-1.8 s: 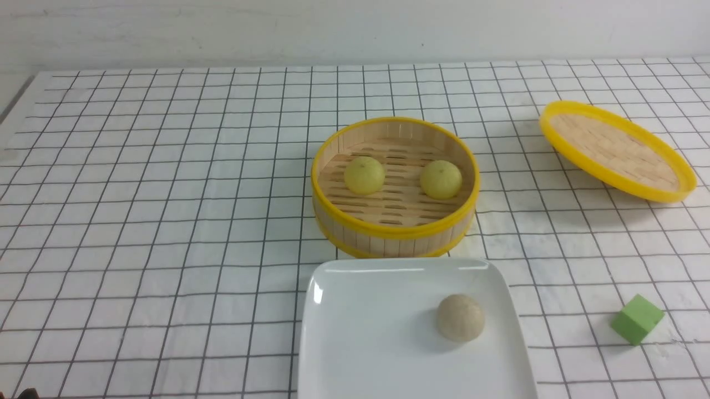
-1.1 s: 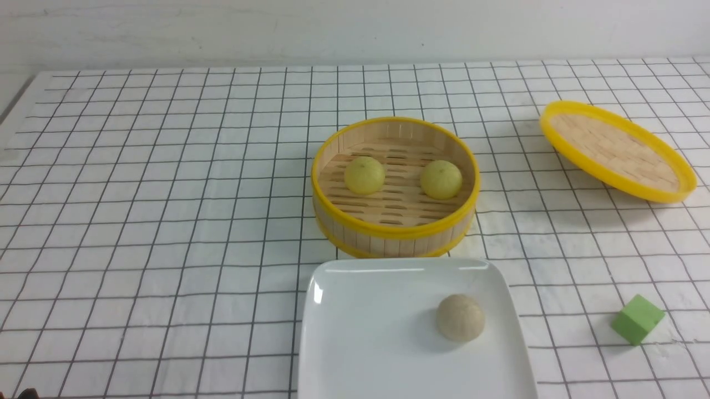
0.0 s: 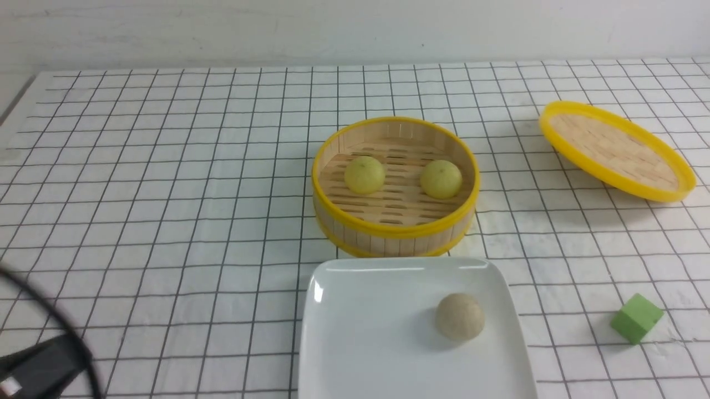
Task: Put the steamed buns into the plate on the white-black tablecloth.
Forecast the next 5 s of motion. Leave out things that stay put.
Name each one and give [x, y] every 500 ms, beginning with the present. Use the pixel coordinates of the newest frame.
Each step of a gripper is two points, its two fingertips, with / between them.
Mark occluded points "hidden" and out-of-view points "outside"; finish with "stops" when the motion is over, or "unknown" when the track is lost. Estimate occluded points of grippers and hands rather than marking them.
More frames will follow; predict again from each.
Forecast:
yellow steamed bun: [442, 178] [442, 178] [442, 178] [442, 170] [446, 208] [456, 321] [461, 365] stops
yellow steamed bun: [364, 175] [364, 175] [364, 175] [364, 175] [364, 175] [364, 175] [364, 175] [364, 175] [365, 176] [365, 187] [362, 248]
robot's left gripper: [74, 350]/[75, 349] outside outside [121, 398]/[133, 394] [121, 389]/[134, 385] [120, 358]/[135, 353] [183, 268]/[189, 264] [309, 191]/[314, 190] [345, 160]/[371, 158] [361, 171]/[363, 171] [311, 72]/[313, 72]
robot's right gripper: outside [553, 270]/[557, 270] [433, 174]/[455, 169] [443, 172]/[448, 171] [447, 239]/[450, 238] [444, 360]/[473, 346] [594, 297]/[596, 294] [709, 386]/[709, 386] [696, 373]/[696, 373] stops

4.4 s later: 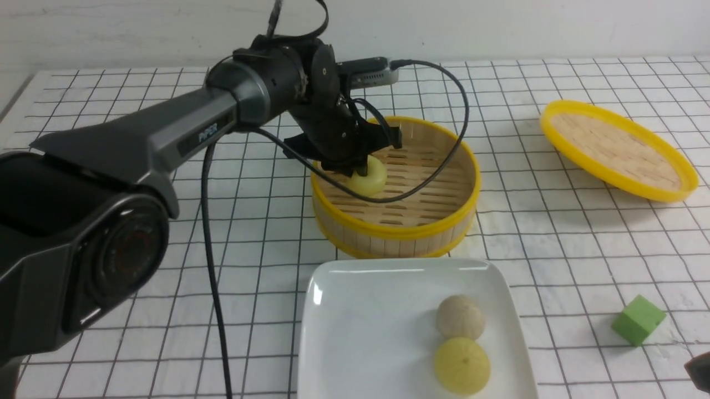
yellow steamed bun: [366, 175] [363, 236] [360, 297] [355, 321] stops
robot's left gripper: [358, 173]/[365, 173] [319, 72]/[321, 72] [353, 288]/[359, 290] [349, 276]/[383, 284] [349, 248]/[385, 256] [358, 250]/[377, 255] [361, 247]/[376, 251] [364, 247]/[374, 250] [353, 241]/[353, 241] [289, 165]/[289, 165] [207, 227]/[208, 228]
robot's right gripper: [695, 373]/[696, 373] [695, 375]/[697, 374] [695, 377]/[698, 375] [706, 383]/[708, 382] outside outside outside [706, 347]/[708, 346] outside outside outside

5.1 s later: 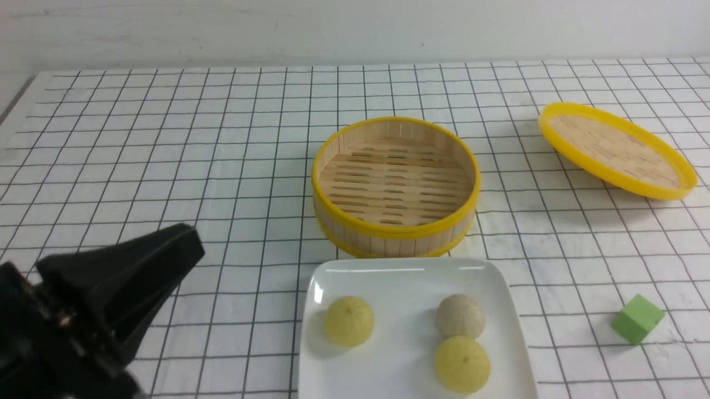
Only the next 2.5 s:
robot's left gripper: [196, 240]/[197, 240] [183, 342]/[185, 343] [82, 364]/[85, 365] outside outside outside

